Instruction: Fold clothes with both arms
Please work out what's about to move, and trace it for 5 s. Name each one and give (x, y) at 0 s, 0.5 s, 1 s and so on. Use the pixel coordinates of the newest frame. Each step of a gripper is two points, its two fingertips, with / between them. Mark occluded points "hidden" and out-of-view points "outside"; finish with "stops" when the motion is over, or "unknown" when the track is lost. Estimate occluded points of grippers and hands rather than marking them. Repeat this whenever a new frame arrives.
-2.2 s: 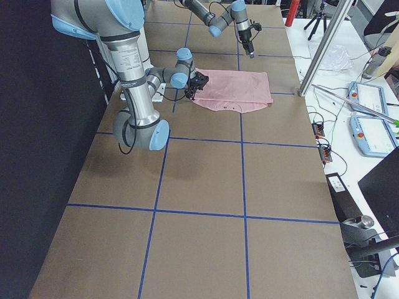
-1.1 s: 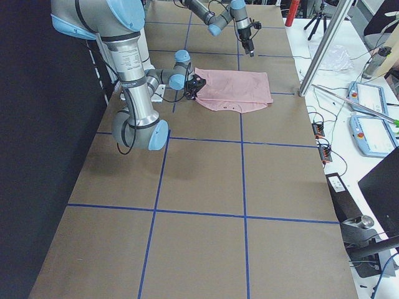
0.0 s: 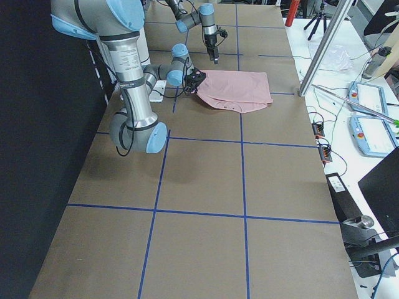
pink shirt: (234, 90) (234, 90) (234, 90) (234, 90) (233, 90) (224, 91) (216, 91) (217, 91) (222, 91) (225, 91) (227, 91)
robot's left gripper: (212, 62)/(216, 65) (198, 67)/(202, 72) (197, 68)/(200, 73) (196, 69)/(198, 73) (196, 71)/(197, 72) (195, 69)/(195, 69) (180, 57)/(180, 57) (196, 57)/(196, 57) (222, 60)/(222, 60) (230, 62)/(230, 62) (245, 66)/(246, 67)
robot's right gripper: (197, 92)/(196, 93) (197, 92)/(196, 93) (197, 92)/(196, 93) (197, 91)/(196, 92) (197, 91)/(196, 92) (196, 92)/(195, 92) (184, 86)/(183, 87) (208, 79)/(207, 80) (232, 81)/(231, 82) (240, 86)/(239, 86) (254, 95)/(250, 100)

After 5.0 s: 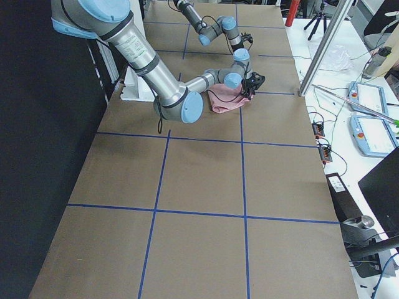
robot's left gripper: (244, 66)/(245, 67) (247, 61)/(250, 66) (250, 41)/(250, 46) (246, 9)/(243, 13) outside outside stops
robot's right gripper: (253, 95)/(249, 99) (267, 97)/(260, 108) (277, 119)/(273, 133) (269, 153)/(269, 171) (249, 184)/(252, 205) (241, 193)/(243, 215) stops

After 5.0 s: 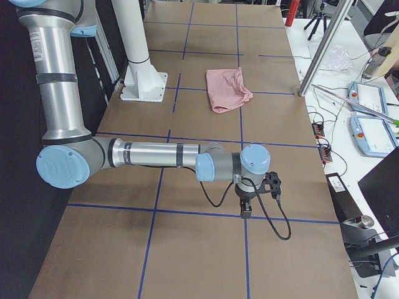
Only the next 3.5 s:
robot's right gripper: (241, 192)/(243, 214) (241, 191)/(243, 213) (241, 191)/(243, 213) (240, 189)/(243, 210) (242, 187)/(245, 208) (242, 186)/(246, 208) (245, 182)/(249, 203) (241, 173)/(243, 194)

